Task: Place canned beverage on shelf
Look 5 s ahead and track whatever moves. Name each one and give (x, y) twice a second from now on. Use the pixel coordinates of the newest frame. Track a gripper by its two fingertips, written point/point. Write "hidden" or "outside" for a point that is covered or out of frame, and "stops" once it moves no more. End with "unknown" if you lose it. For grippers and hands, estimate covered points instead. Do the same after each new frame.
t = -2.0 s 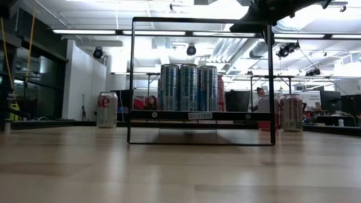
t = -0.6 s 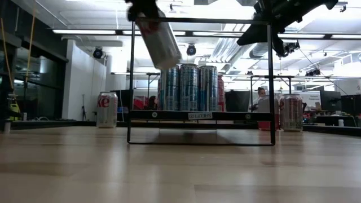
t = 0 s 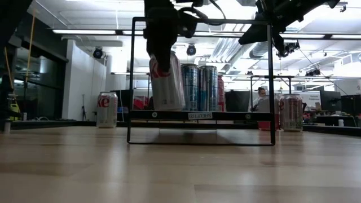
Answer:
robot's left gripper: (161, 75)/(163, 72) (161, 77)/(164, 73) (163, 78)/(167, 74) (172, 43)/(179, 30) (162, 5)/outside (147, 20)/outside (145, 21)/outside (143, 39)/(143, 39) (159, 56)/(159, 56) (169, 69)/(169, 69) (172, 75)/(172, 75)
robot's right gripper: (239, 43)/(239, 43) (239, 43)/(239, 43) (239, 43)/(239, 43) (239, 43)/(239, 43) (239, 43)/(239, 43) (239, 43)/(239, 43) (239, 44)/(239, 44) (242, 49)/(243, 49) stops

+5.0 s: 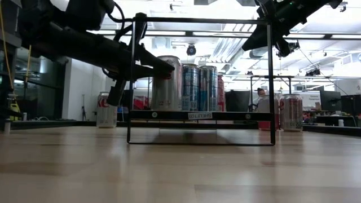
robot's left gripper: (172, 75)/(172, 75) (171, 78)/(171, 78) (171, 79)/(171, 79) (173, 54)/(173, 54) outside outside outside outside outside outside (117, 36)/(130, 33)
robot's right gripper: (243, 49)/(243, 49) (243, 49)/(243, 49) (243, 49)/(243, 49) (243, 49)/(243, 49) (235, 37)/(235, 37) (230, 9)/(230, 9) (231, 5)/(231, 5) stops

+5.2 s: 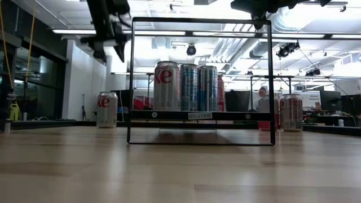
silver Diet Coke can: (107, 110) (108, 110) (111, 110) (112, 110) (114, 110) (117, 109) (120, 81) (130, 38) (155, 19) (180, 0) (184, 41)
robot's left gripper: (105, 60)/(119, 60) (96, 83)/(111, 85) (102, 89)/(117, 89) (102, 94)/(118, 93) (105, 99)/(121, 97) (109, 99)/(119, 97) (110, 72)/(120, 68) (111, 27)/(117, 16) outside outside (175, 33)/(178, 25)
robot's right gripper: (231, 6)/(231, 6) (232, 11)/(232, 11) (233, 13)/(233, 13) (232, 16)/(232, 16) stops

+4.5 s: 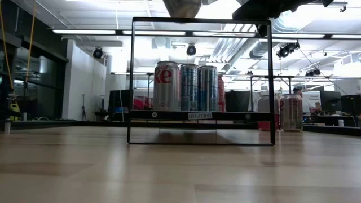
silver Diet Coke can: (180, 0) (184, 41) (187, 66) (190, 72) stops
robot's left gripper: outside (175, 33)/(178, 25) (182, 52)/(186, 45) (185, 59)/(187, 51) (187, 60)/(190, 52) (187, 61)/(190, 51) (188, 61)/(192, 49) (199, 24)/(204, 6) (173, 5)/outside (138, 14)/outside (143, 30)/(143, 30)

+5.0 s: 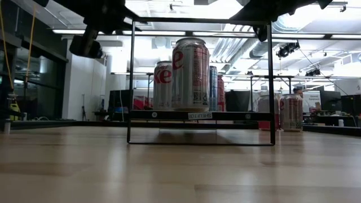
silver Diet Coke can: (191, 75) (191, 75) (191, 75) (191, 75) (191, 75) (192, 76) (195, 77) (201, 80) stops
robot's left gripper: (143, 30)/(143, 30) (143, 30)/(143, 30) (142, 43)/(142, 43) (161, 63)/(161, 63) (165, 61)/(165, 61) (176, 61)/(176, 61) (179, 67)/(179, 67) (179, 62)/(179, 62) (152, 24)/(152, 24) (141, 17)/(141, 17) (141, 18)/(141, 18)
robot's right gripper: (229, 21)/(229, 21) (229, 22)/(229, 22) (229, 25)/(229, 25) (231, 29)/(231, 29) (231, 31)/(231, 31) (232, 31)/(232, 31) (232, 31)/(232, 31) (233, 32)/(233, 32) (240, 53)/(240, 53) (215, 64)/(215, 64) (207, 71)/(207, 71)

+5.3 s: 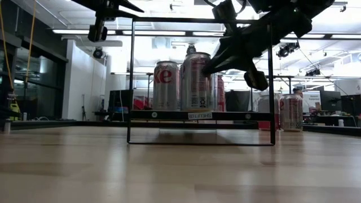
robot's left gripper: (141, 18)/(141, 18) (140, 19)/(140, 19) (143, 14)/(143, 14) (143, 14)/(143, 14) (142, 14)/(142, 14) outside outside outside outside outside outside
robot's right gripper: (204, 73)/(204, 73) (200, 70)/(200, 70) (193, 77)/(194, 77) (193, 78)/(193, 78) (196, 59)/(196, 59) (239, 6)/(239, 6) outside outside stops

